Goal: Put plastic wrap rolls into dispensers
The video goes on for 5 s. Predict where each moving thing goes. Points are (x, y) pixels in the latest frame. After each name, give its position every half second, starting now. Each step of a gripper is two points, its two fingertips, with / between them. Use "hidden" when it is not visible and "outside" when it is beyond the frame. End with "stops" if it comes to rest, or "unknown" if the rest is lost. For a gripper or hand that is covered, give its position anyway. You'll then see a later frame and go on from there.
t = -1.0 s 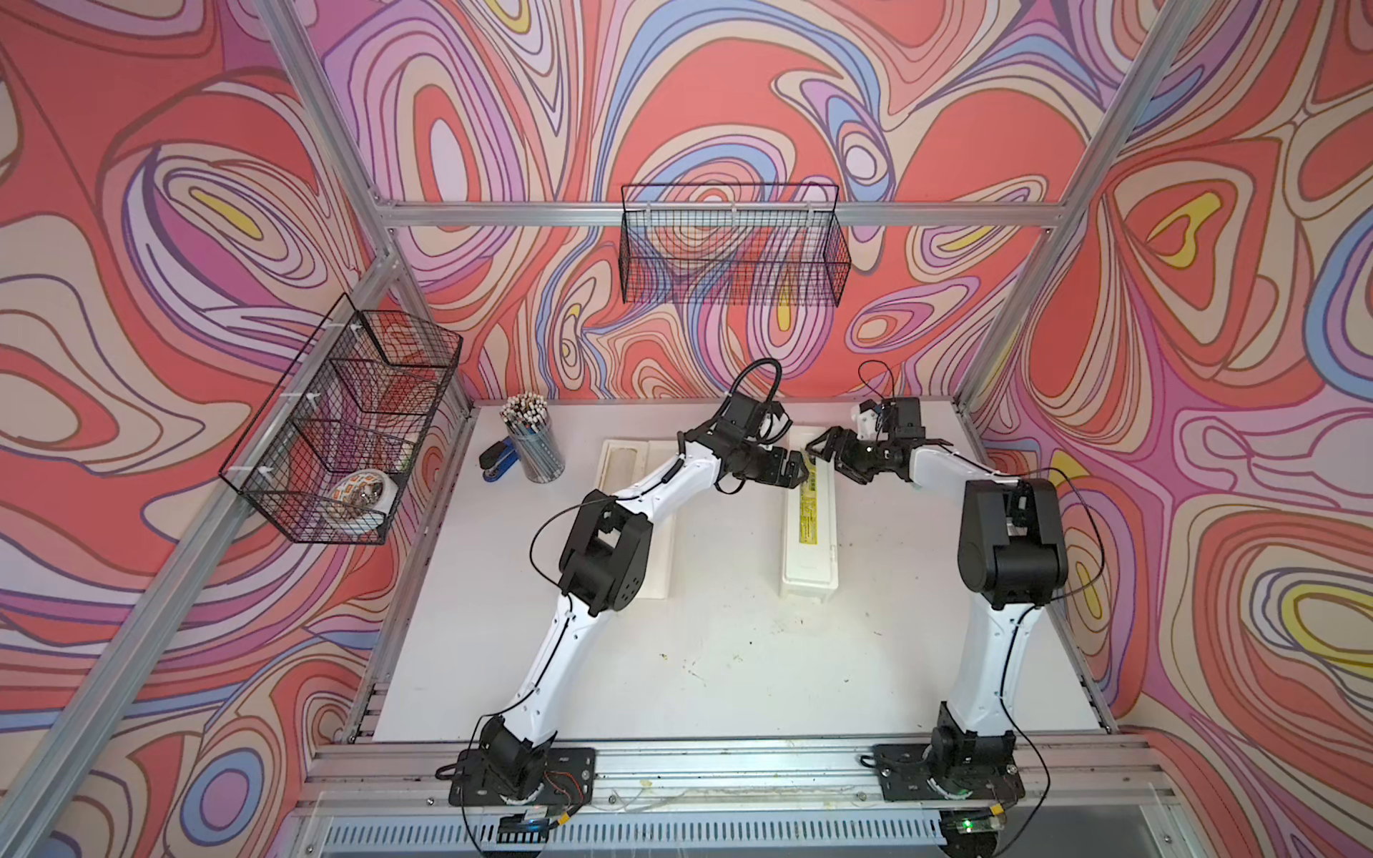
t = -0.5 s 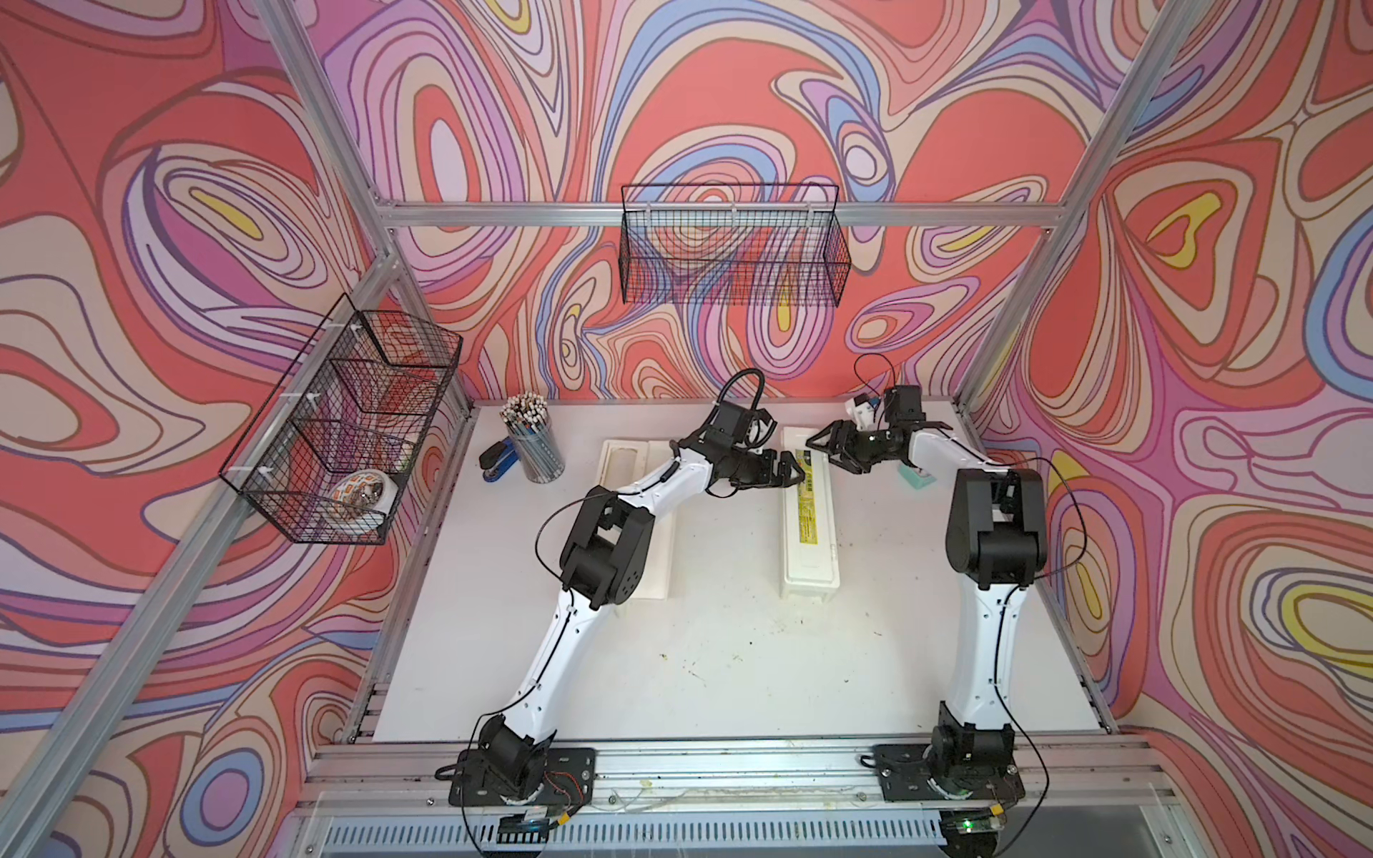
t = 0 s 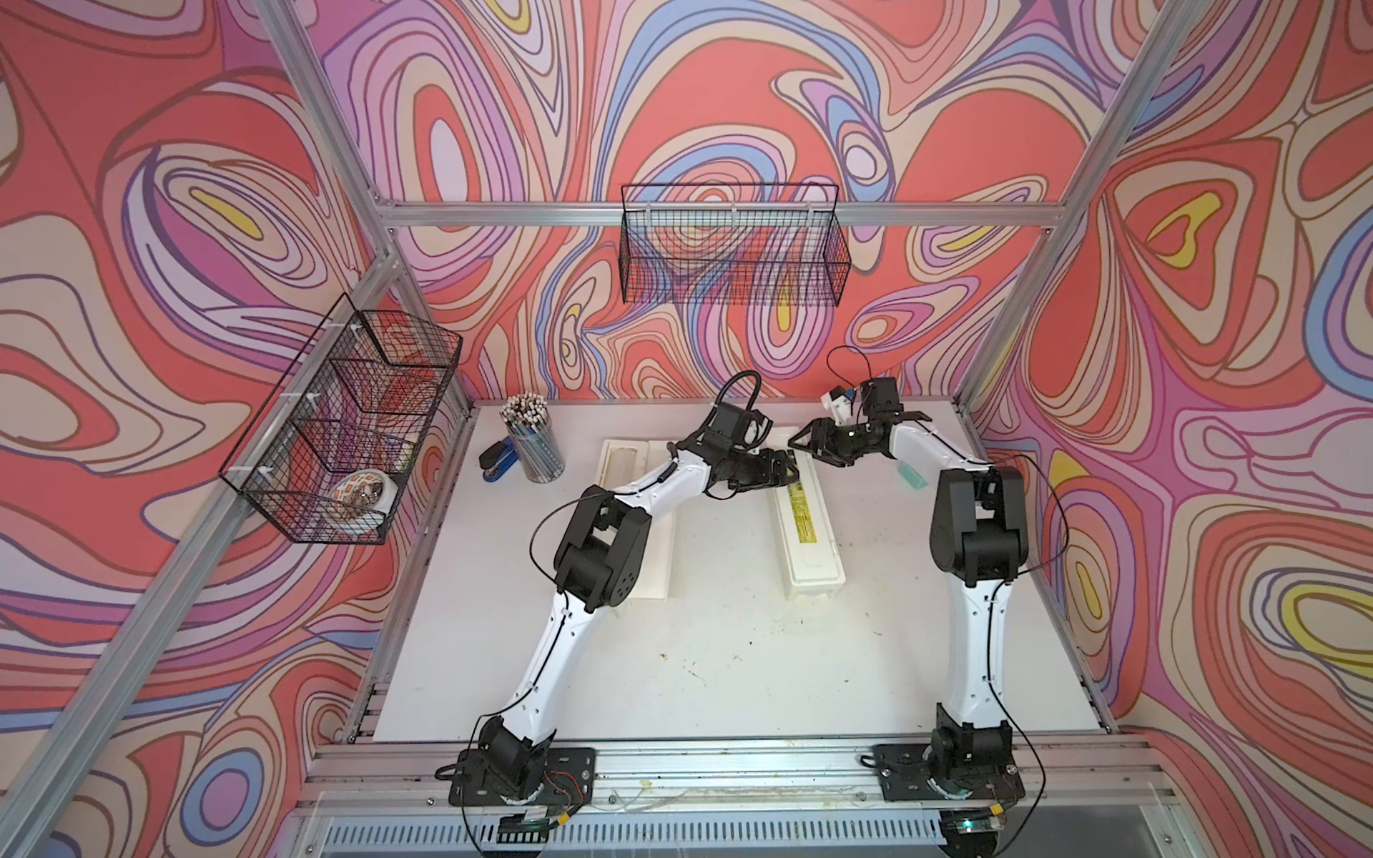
robot's left gripper: (770, 482)/(798, 478) (766, 484)/(789, 476) (749, 493)/(783, 482) (746, 493)/(778, 484) (743, 489)/(776, 480) (711, 440)/(748, 432) (692, 487)/(727, 479) (691, 484)/(726, 477) (699, 483)/(726, 477) (743, 467)/(748, 466) (767, 466)/(771, 465)
robot's right gripper: (788, 447)/(804, 457) (782, 449)/(800, 457) (767, 468)/(792, 476) (770, 473)/(796, 483) (776, 474)/(810, 484) (781, 476)/(825, 481) (763, 492)/(807, 490) (762, 495)/(803, 490) (762, 493)/(798, 489) (767, 484)/(799, 488) (769, 478)/(805, 485)

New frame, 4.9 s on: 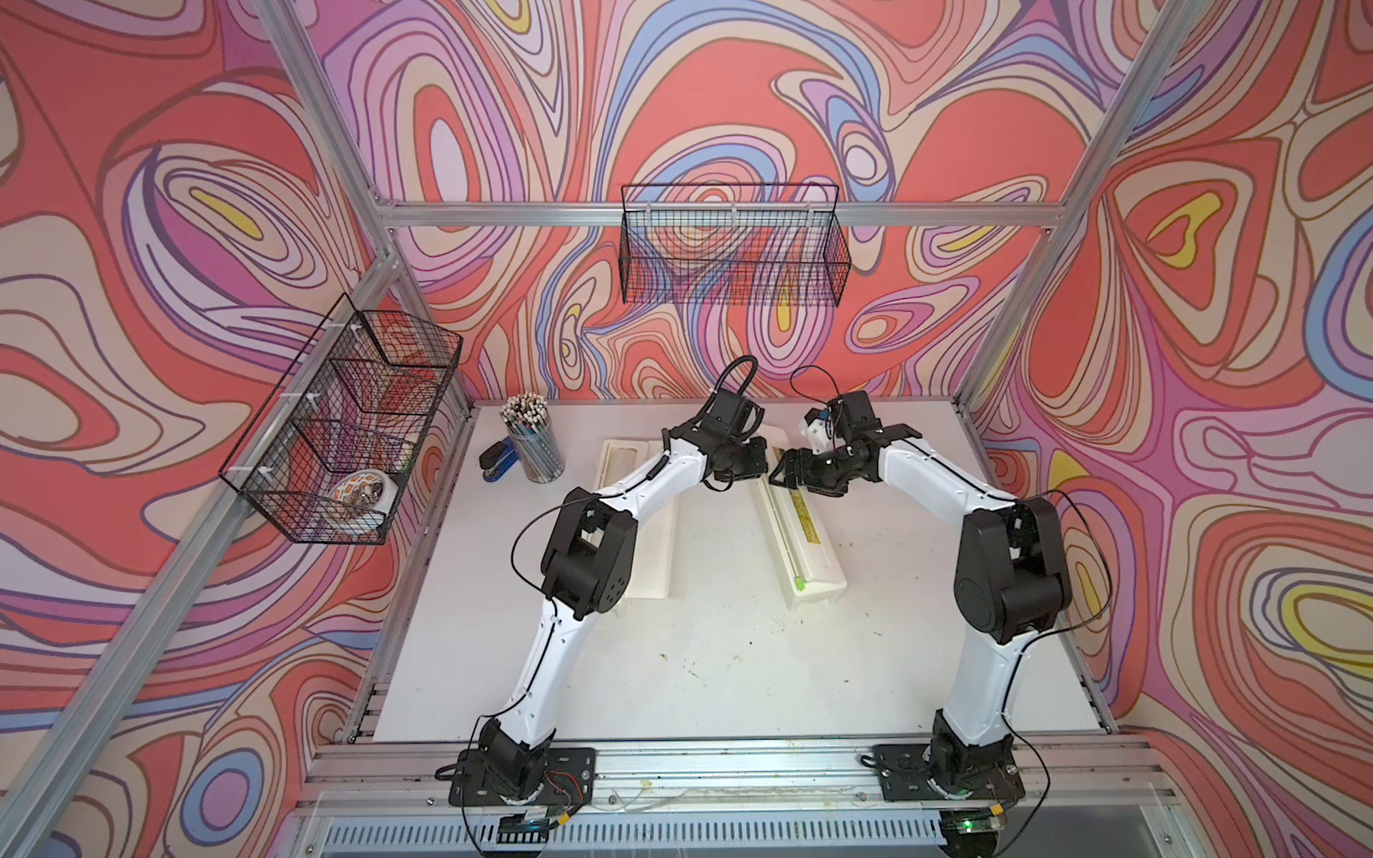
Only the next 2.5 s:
robot's left gripper: (764, 466)/(767, 466) (789, 469)/(792, 469) (807, 485)/(813, 485) (693, 452)/(731, 459) (542, 536)/(596, 537) (541, 513)/(593, 516)
robot's right gripper: (771, 480)/(801, 486) (801, 447)/(842, 454) (833, 468)/(876, 478) (851, 479)/(900, 487) (867, 507)/(918, 513) (860, 499)/(910, 501)

